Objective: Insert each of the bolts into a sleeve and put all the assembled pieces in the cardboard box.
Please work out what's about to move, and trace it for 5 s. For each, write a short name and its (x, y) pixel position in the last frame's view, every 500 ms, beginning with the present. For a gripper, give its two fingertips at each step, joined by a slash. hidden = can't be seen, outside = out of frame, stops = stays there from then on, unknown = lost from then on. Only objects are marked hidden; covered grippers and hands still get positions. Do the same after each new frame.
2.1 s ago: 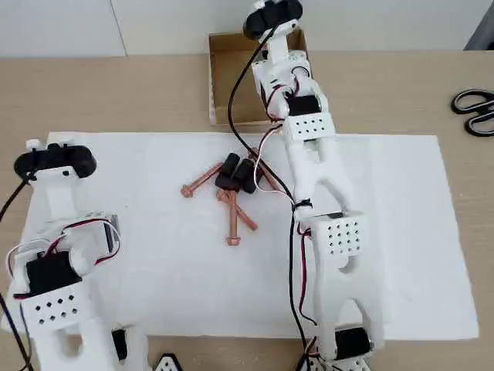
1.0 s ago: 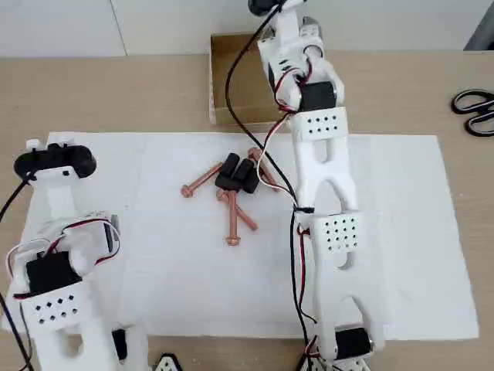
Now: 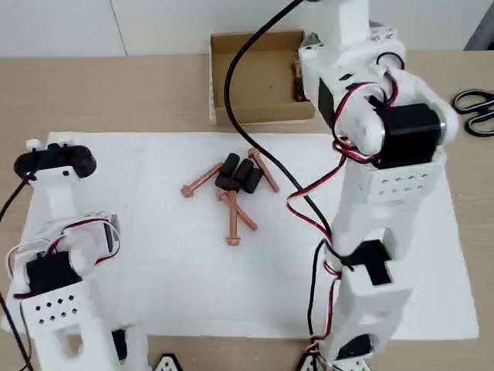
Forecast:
right gripper: (312, 36)/(368, 25) (320, 128)/(370, 121) (302, 166)/(339, 162) (264, 176)/(293, 176) (243, 183)/(270, 186) (244, 182)/(270, 185) (243, 182)/(266, 190) (246, 181)/(268, 189) (247, 176)/(269, 185) (245, 175)/(266, 186) (240, 179)/(260, 190)

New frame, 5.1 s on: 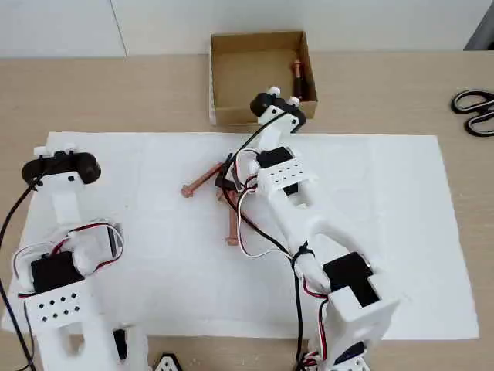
black sleeve: (252, 180) (252, 180) (253, 182) (258, 184) (271, 180) (316, 161) (349, 160) (363, 185) (360, 201) (337, 196) (324, 206)
left gripper: (106, 240)/(90, 243) (108, 242)/(93, 245) (108, 242)/(93, 245) (108, 242)/(93, 245) (113, 236)/(97, 239) (137, 208)/(121, 208) (155, 192)/(139, 190) (163, 192)/(147, 191) stops
right gripper: (239, 180)/(259, 191) (244, 178)/(263, 190) (247, 179)/(263, 189) (251, 179)/(265, 186) (264, 175)/(279, 182) (309, 155)/(325, 164) (341, 154)/(358, 163) (355, 181)/(372, 186) (353, 198)/(369, 202) (329, 194)/(344, 195) (317, 206)/(332, 206)

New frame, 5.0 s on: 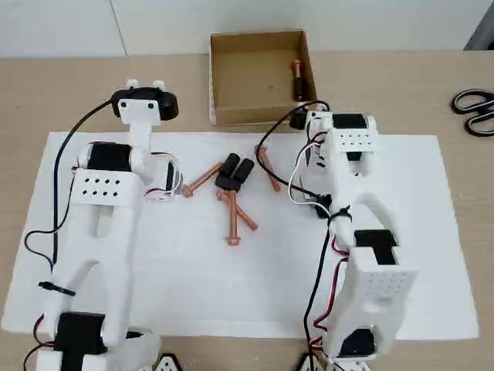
black sleeve: (324, 206) (323, 211) (323, 214) (323, 215) (324, 213) (330, 206) (335, 200) (347, 199) (348, 203) (355, 204) (363, 205)
left gripper: (164, 192)/(149, 191) (164, 192)/(149, 191) (164, 192)/(149, 191) (164, 192)/(149, 191) (164, 192)/(149, 191) (165, 192)/(149, 191) (165, 192)/(149, 190) (193, 178)/(172, 176) (254, 158)/(228, 156) (285, 162)/(258, 162) (283, 165)/(258, 165)
right gripper: (317, 206)/(332, 206) (316, 209)/(331, 209) (315, 211)/(333, 211) (315, 211)/(332, 211) (317, 209)/(332, 209) (322, 202)/(338, 202) (327, 196)/(344, 195) (338, 195)/(355, 194) (340, 200)/(357, 199) (346, 200)/(363, 200) (354, 201)/(371, 201)

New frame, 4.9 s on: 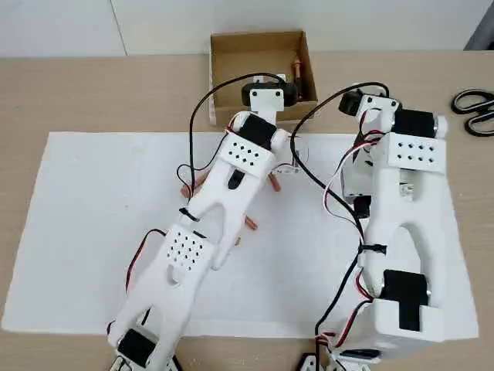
copper-colored bolt: (268, 167) (268, 167) (268, 166) (247, 168) (212, 174) (178, 180) (167, 194) (157, 208) (153, 220) (158, 227) (159, 229)
left gripper: (284, 165)/(258, 165) (280, 165)/(259, 167) (275, 164)/(262, 164) (252, 166)/(242, 166) (217, 173)/(208, 172) (183, 180)/(173, 178) (173, 194)/(163, 191) (163, 207)/(153, 205) (159, 218)/(150, 215) (164, 225)/(155, 222) (165, 226)/(156, 223)

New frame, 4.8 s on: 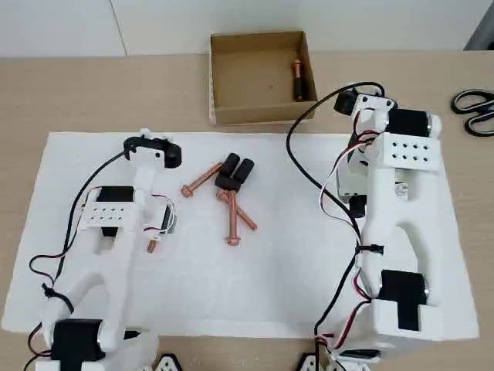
black sleeve: (358, 204) (358, 204) (358, 204) (358, 204) (362, 198) (367, 192) (367, 194) (367, 194) (367, 194) (367, 194) hidden
copper-colored bolt: (159, 229) (159, 229) (160, 228) (161, 217) (163, 198) (159, 196) (154, 201) (154, 202) (154, 202) (154, 200) (148, 177)
left gripper: (165, 226)/(156, 223) (166, 225)/(156, 221) (167, 223)/(157, 220) (169, 211)/(159, 208) (171, 191)/(161, 188) (167, 190)/(157, 187) (161, 196)/(151, 193) (161, 196)/(151, 193) (161, 196)/(151, 193) (160, 194)/(151, 192) (155, 170)/(145, 167)
right gripper: (350, 200)/(367, 200) (350, 200)/(367, 200) (350, 200)/(367, 200) (350, 200)/(367, 200) (354, 194)/(371, 195) (358, 188)/(377, 190) (357, 190)/(377, 192) (357, 190)/(377, 192) (357, 190)/(377, 192) (357, 190)/(377, 192) (351, 175)/(372, 174)

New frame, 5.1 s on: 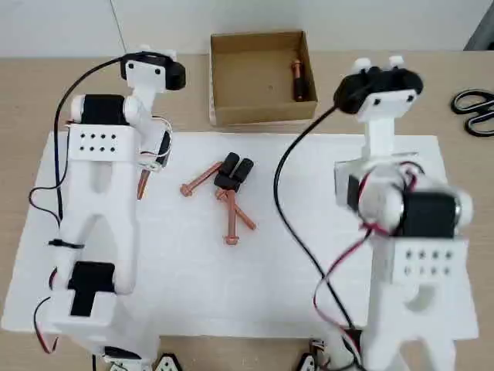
copper-colored bolt: (147, 172) (149, 175) (198, 162) (247, 149) (264, 145) (262, 148) (276, 160) (281, 168) (280, 175) (276, 184) (277, 192)
left gripper: (154, 164)/(144, 162) (157, 168)/(145, 165) (205, 160)/(193, 158) (253, 152)/(241, 151) (272, 146)/(258, 143) (270, 146)/(256, 144) (285, 159)/(271, 156) (289, 168)/(275, 165) (289, 175)/(274, 172) (285, 184)/(270, 181) (286, 192)/(272, 188)
right gripper: (349, 172)/(370, 170) (333, 178)/(354, 172) (310, 189)/(330, 183) (286, 200)/(307, 194) (279, 204)/(299, 198) (278, 205)/(299, 199) (274, 209)/(294, 202) stops

